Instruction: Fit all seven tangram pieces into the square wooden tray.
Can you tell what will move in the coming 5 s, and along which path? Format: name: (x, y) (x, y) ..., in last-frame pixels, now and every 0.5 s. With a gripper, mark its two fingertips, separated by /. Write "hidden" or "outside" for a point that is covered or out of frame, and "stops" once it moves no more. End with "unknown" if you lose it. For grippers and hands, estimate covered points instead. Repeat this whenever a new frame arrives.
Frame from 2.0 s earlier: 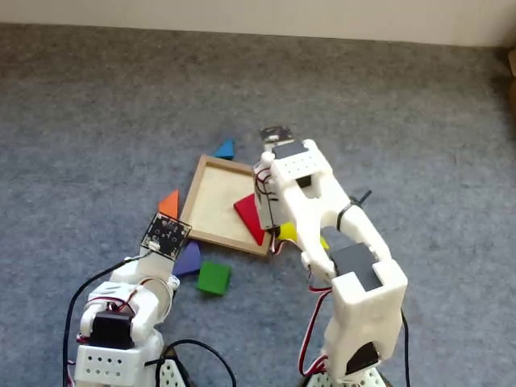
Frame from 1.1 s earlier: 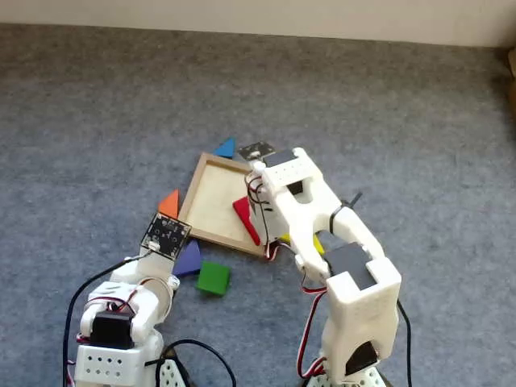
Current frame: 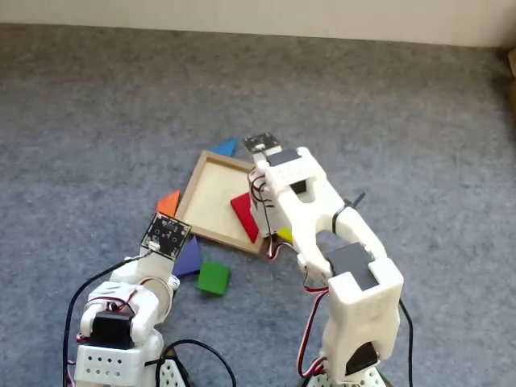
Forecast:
square wooden tray: (229, 201) (228, 200) (227, 200) (227, 200) (225, 198) (221, 196) stops
large red triangle: (253, 208) (252, 207) (252, 207) (251, 207) (248, 205) (244, 202) stops
large yellow triangle: (301, 230) (304, 228) (306, 231) (304, 228) (299, 223) (296, 219) (295, 219) (296, 219) (295, 219) hidden hidden
right gripper: (272, 236)/(291, 227) (277, 230)/(300, 221) (274, 227)/(304, 218) (270, 222)/(303, 216) (266, 215)/(302, 213) (263, 211)/(302, 209) (262, 211)/(302, 210) (264, 212)/(302, 211) (263, 208)/(297, 205) (256, 199)/(287, 189) (249, 189)/(277, 174)

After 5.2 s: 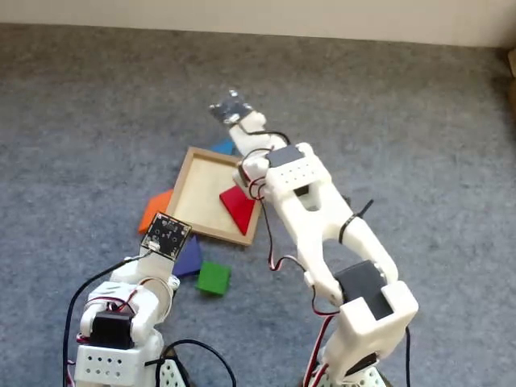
right gripper: (246, 185)/(272, 168) (215, 186)/(238, 162) (209, 192)/(230, 164) (209, 194)/(230, 166) (212, 190)/(237, 164) (218, 183)/(246, 163) (220, 186)/(247, 166) (223, 191)/(249, 170) (233, 198)/(263, 180) (240, 203)/(274, 189) (248, 205)/(285, 194)

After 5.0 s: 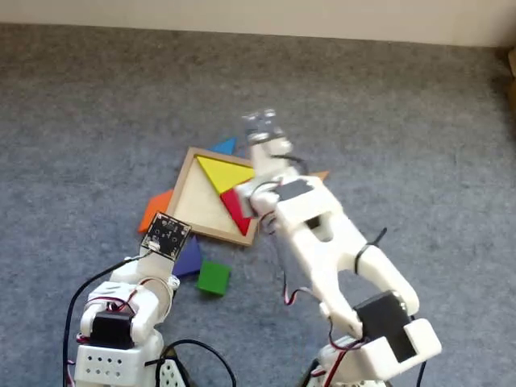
small brown triangle: (314, 179) hidden hidden hidden (313, 179) (312, 182) (310, 184) (308, 187) (305, 178) (278, 187) (254, 198)
right gripper: (244, 206)/(280, 194) (276, 186)/(313, 185) (288, 173)/(325, 178) (290, 174)/(326, 181) (291, 176)/(325, 181) (292, 179)/(323, 183) (292, 181)/(322, 185) (294, 185)/(318, 187) (292, 179)/(314, 176) (266, 190)/(287, 183) (236, 210)/(254, 198)

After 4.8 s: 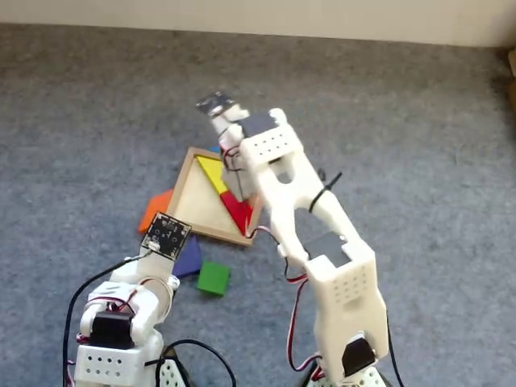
square wooden tray: (219, 195) (219, 195) (219, 195) (219, 195) (220, 195) (221, 196) (224, 199) (230, 203) (242, 211) (250, 217) (250, 217)
large red triangle: (243, 201) (243, 201) (243, 201) (243, 201) (243, 201) (244, 202) (248, 202) (250, 203) hidden hidden (274, 212)
large yellow triangle: (227, 173) hidden hidden hidden hidden hidden hidden hidden (238, 187) (245, 193) (245, 193)
small brown triangle: (254, 198) hidden (232, 222) (231, 220) (230, 222) (230, 226) (236, 228) (246, 231) (262, 237) (272, 241) (272, 241)
purple triangle: (189, 259) (189, 259) (189, 259) (189, 259) (189, 259) (189, 259) (189, 261) (191, 264) (195, 270) (197, 275) (197, 275)
right gripper: (244, 203)/(263, 193) (220, 224)/(237, 210) (220, 226)/(238, 211) (220, 222)/(238, 208) (218, 222)/(237, 208) (218, 226)/(238, 212) (224, 229)/(243, 215) (233, 230)/(252, 217) (249, 234)/(270, 222) (262, 241)/(287, 227) (274, 241)/(300, 227)

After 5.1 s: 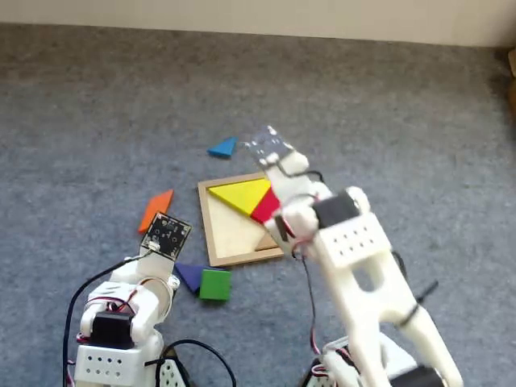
green square: (215, 285) (215, 285) (215, 285) (215, 285) (215, 285) (215, 285) (215, 285) (212, 285) (194, 294) (182, 301) (180, 302)
left gripper: (161, 292)/(153, 289) (161, 292)/(153, 289) (161, 292)/(153, 289) (161, 291)/(153, 288) (157, 287)/(148, 284) (162, 282)/(144, 276) (210, 283)/(171, 270) (224, 284)/(185, 273) (215, 283)/(185, 272) (208, 289)/(180, 276) (203, 300)/(173, 284)
right gripper: (276, 241)/(303, 227) (315, 278)/(342, 268) (328, 293)/(342, 288) stops

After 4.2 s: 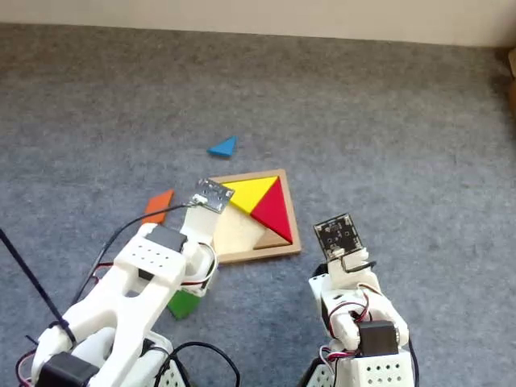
green square: (183, 301) (181, 302) (179, 303) (177, 304) (180, 283) (183, 263) (206, 244) (228, 231) (241, 230) (246, 229) (247, 229)
left gripper: (211, 282)/(185, 271) (206, 293)/(178, 279) (201, 305)/(171, 288) (196, 316)/(164, 296) (194, 293)/(166, 276) (192, 270)/(169, 257) (214, 257)/(191, 243) (239, 247)/(213, 231) (257, 238)/(230, 223) (258, 232)/(228, 218) (241, 227)/(206, 213)

